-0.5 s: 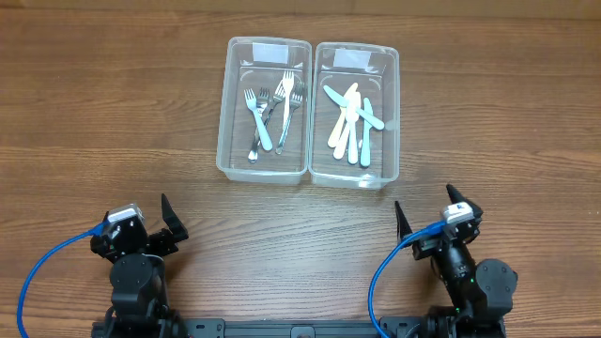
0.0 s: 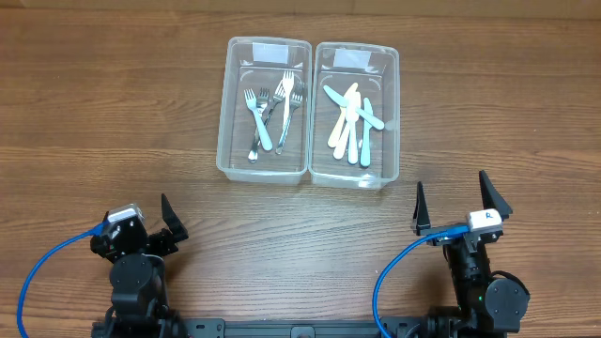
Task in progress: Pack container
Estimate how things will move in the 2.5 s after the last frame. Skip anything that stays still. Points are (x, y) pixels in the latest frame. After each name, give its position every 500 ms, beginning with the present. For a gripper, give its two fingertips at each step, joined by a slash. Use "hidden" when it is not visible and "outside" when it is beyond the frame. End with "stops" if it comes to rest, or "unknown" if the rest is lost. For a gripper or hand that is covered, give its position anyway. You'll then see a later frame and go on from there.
robot's right gripper: (421, 183)/(479, 173) (418, 182)/(474, 173) (408, 190)/(460, 180) (409, 190)/(461, 181) (438, 181)/(486, 190) (438, 181)/(486, 190)

